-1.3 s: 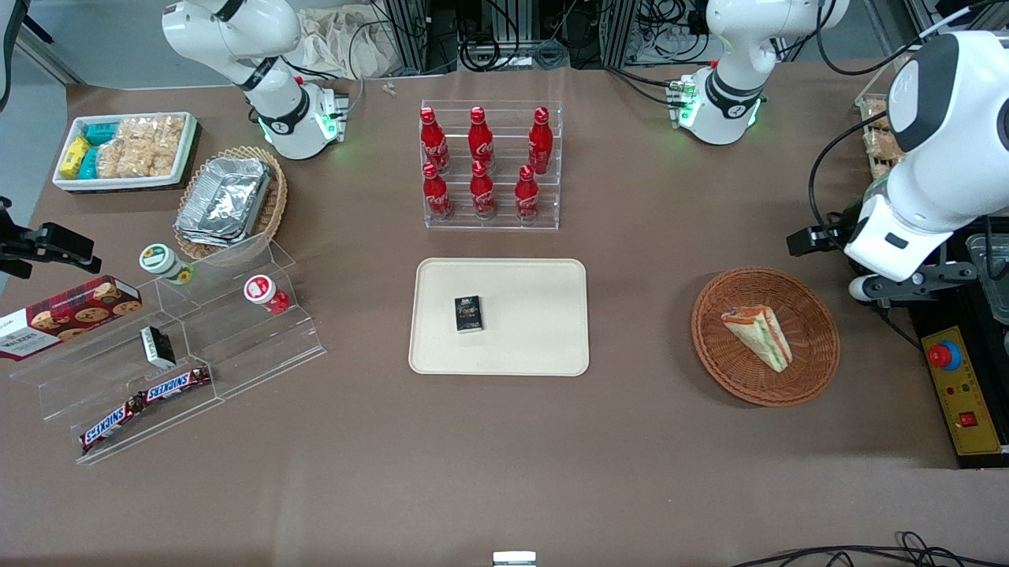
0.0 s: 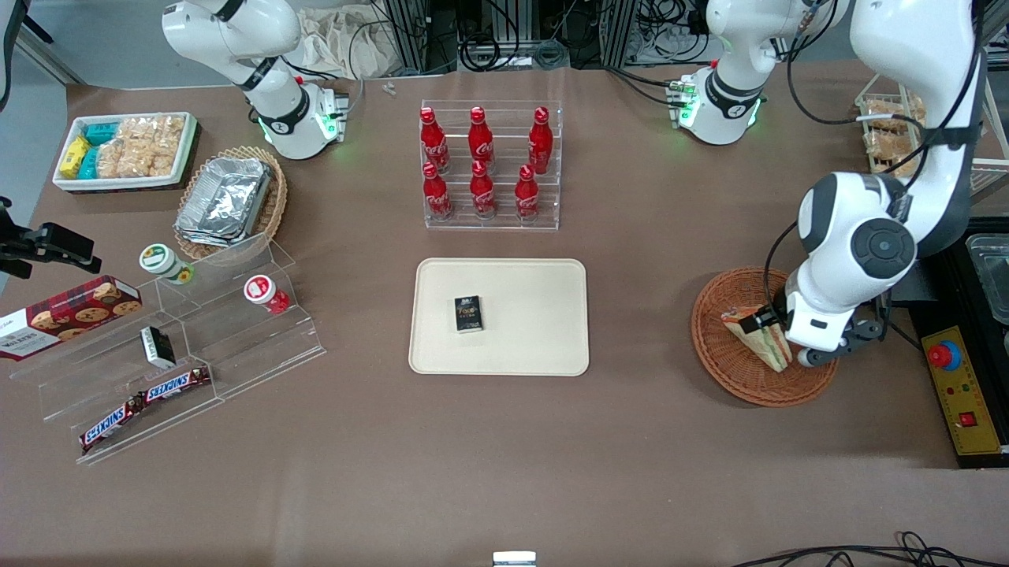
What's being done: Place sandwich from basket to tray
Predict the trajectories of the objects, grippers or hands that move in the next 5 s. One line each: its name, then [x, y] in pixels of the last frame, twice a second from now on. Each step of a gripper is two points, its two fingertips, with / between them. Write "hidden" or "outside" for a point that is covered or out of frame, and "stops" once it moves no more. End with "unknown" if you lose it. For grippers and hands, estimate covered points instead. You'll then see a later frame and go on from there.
gripper: [753, 332]/[794, 311] [741, 345]/[778, 324] [752, 342]/[790, 320] [759, 337]/[794, 314] [757, 335]/[775, 324] [773, 335]/[780, 331] [751, 323]/[761, 321] [581, 293]/[589, 294] [542, 326]/[550, 327] [545, 329]/[553, 330] [534, 321]/[558, 325]

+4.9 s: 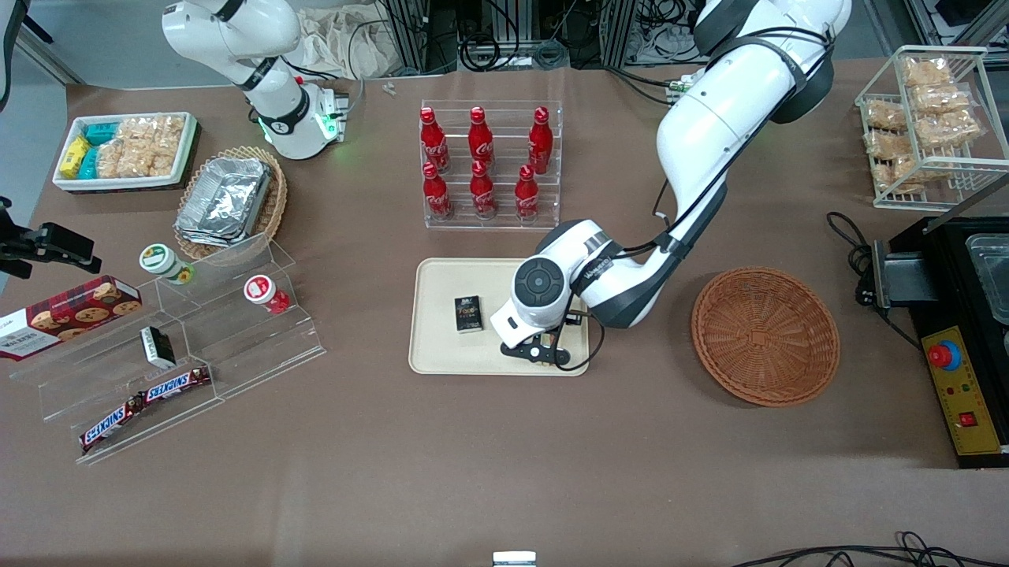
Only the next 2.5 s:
gripper: [536, 322]/[554, 325] [539, 306]/[585, 311] [611, 256]/[665, 257] [740, 252]/[800, 238] [762, 261]/[822, 252] [761, 264]/[819, 255]

